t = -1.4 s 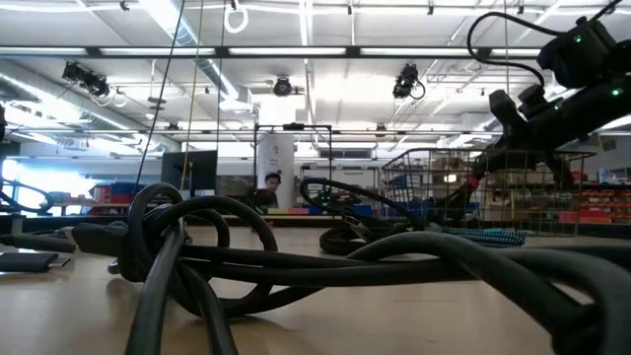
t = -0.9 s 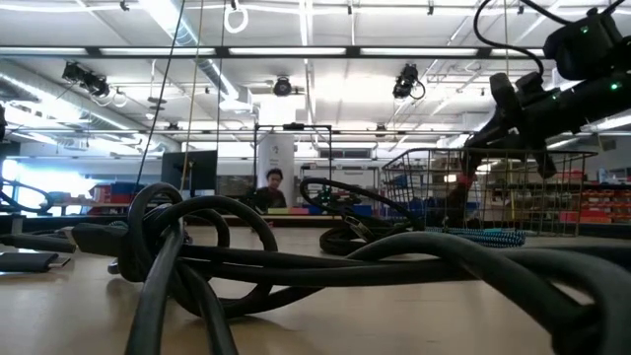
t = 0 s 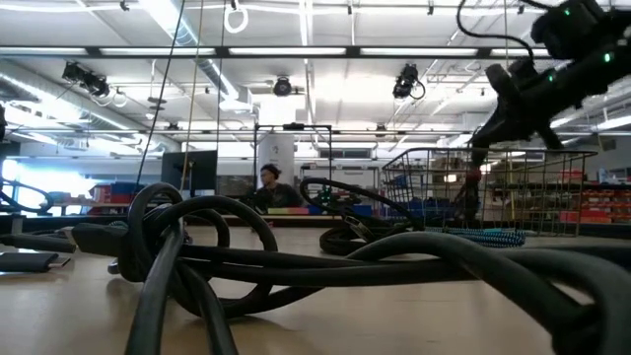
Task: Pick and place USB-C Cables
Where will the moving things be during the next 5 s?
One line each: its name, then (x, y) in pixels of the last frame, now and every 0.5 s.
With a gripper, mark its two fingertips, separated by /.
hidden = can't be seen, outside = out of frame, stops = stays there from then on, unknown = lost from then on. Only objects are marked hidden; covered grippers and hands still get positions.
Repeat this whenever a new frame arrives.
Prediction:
small coiled black cable: (468, 201) (468, 205) (468, 209) (475, 213) (480, 213) (480, 212) (484, 211) (496, 209) stops
robot's left gripper: outside outside outside outside outside outside outside outside outside (213, 79)/(223, 70) (258, 68)/(247, 40)
robot's right gripper: (474, 138)/(476, 139) (451, 114)/(452, 115) (441, 154)/(442, 155) (467, 190)/(468, 191) (475, 200)/(478, 201) (475, 202)/(481, 203) (467, 192)/(476, 194) (468, 187)/(476, 190) (389, 86)/(390, 99) outside outside

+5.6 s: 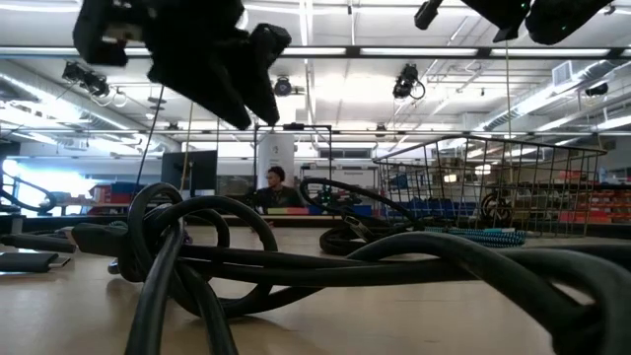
looped black cable bundle: (361, 219) (361, 219) (368, 220) (375, 221) (382, 205) (391, 162) (377, 83) hidden hidden hidden hidden
robot's left gripper: (273, 123)/(244, 128) (309, 174)/(277, 190) (347, 162)/(323, 180) (350, 187)/(328, 203) (358, 189)/(343, 203) (365, 172)/(364, 173) (351, 42)/(351, 42) outside outside stops
robot's right gripper: outside outside outside outside outside outside outside outside outside outside/(360, 22) outside

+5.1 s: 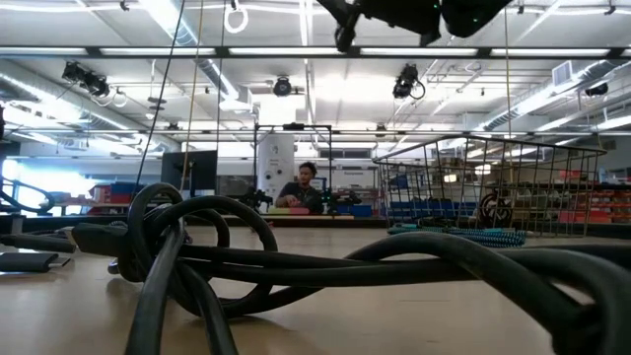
looped black cable bundle: hidden hidden (308, 2) (314, 6) (342, 12) (401, 10) (459, 14) (482, 42) (467, 93) (471, 133) (473, 168)
robot's right gripper: outside outside outside outside outside outside (463, 7)/(463, 10) (488, 45)/(489, 47) (469, 101)/(470, 103) (478, 141)/(479, 142) (478, 176)/(480, 177)

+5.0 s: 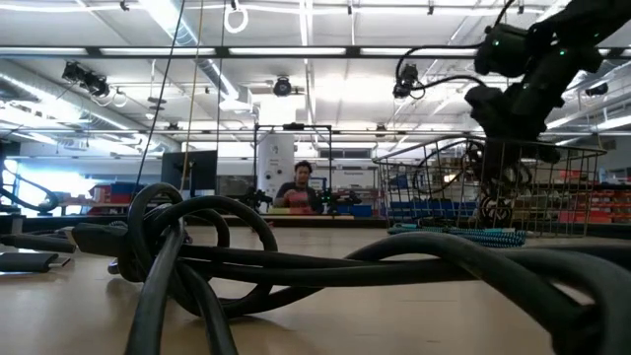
looped black cable bundle: (473, 168) (471, 197) (461, 202) (459, 205) stops
thin red cable: (258, 228) (258, 228) (258, 228) (258, 228) (258, 228) (258, 228) (258, 228) (258, 228) (258, 228) (268, 227) (277, 213)
robot's left gripper: outside outside outside outside (232, 19)/(237, 16) (246, 109)/(265, 105) (247, 150)/(267, 145) (256, 199)/(276, 197) (258, 226)/(278, 226) (260, 232)/(273, 232) (267, 227)/(270, 227)
robot's right gripper: (478, 176)/(480, 177) (484, 204)/(486, 205) (469, 195)/(478, 201) (451, 145)/(459, 153) (409, 50)/(414, 63) (406, 20)/(408, 35) (403, 16)/(405, 31) (402, 12)/(404, 27) (403, 6)/(404, 22) stops

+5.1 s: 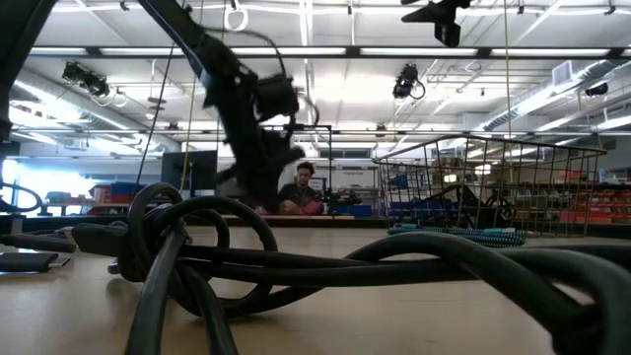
thin red cable: (279, 209) (298, 129) (333, 55) (357, 38) (374, 35) hidden hidden hidden hidden hidden hidden
robot's left gripper: (274, 214)/(276, 213) (295, 132)/(297, 131) (330, 54)/(332, 53) (364, 64)/(366, 63) (360, 19)/(361, 17) outside outside outside stops
robot's right gripper: (401, 1)/(402, 17) outside/(400, 13) outside outside outside (495, 40)/(495, 41) (517, 74)/(518, 82) (510, 127)/(506, 137) (504, 141)/(498, 150) (538, 123)/(531, 136) (504, 138)/(496, 149)

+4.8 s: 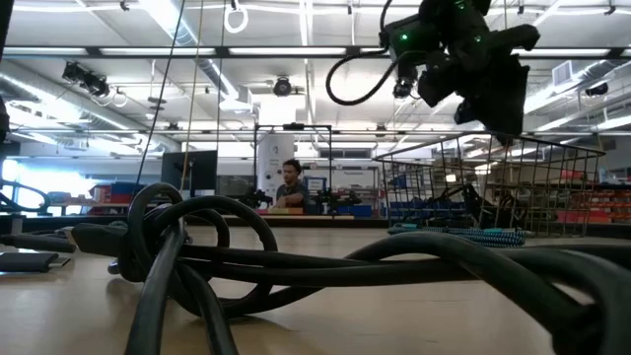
small coiled black cable: (509, 211) (507, 212) (506, 212) (503, 211) (488, 206) (460, 200) (398, 199) (332, 200) (326, 201) (324, 206) (319, 212)
looped black cable bundle: (461, 208) (461, 208) (460, 208) (463, 208) (455, 202) (431, 194) (374, 193) (305, 193) (303, 199) (301, 203) (298, 207)
thin red cable: hidden hidden hidden (501, 219) (492, 216) (472, 212) (417, 210) (349, 210) (343, 209) (341, 214) (338, 220)
wire basket: (490, 184) (489, 184) (492, 185) (503, 187) (493, 179) (463, 168) (407, 169) (336, 169) (330, 177) (328, 182) (326, 187)
robot's right gripper: (514, 136)/(506, 146) (525, 121)/(515, 139) (501, 138)/(490, 153) (518, 179)/(508, 186) (479, 181)/(478, 181) (412, 137)/(412, 137) (354, 157)/(354, 157) (286, 159)/(286, 159) (275, 162)/(275, 162) (272, 177)/(272, 177) (268, 187)/(268, 187)

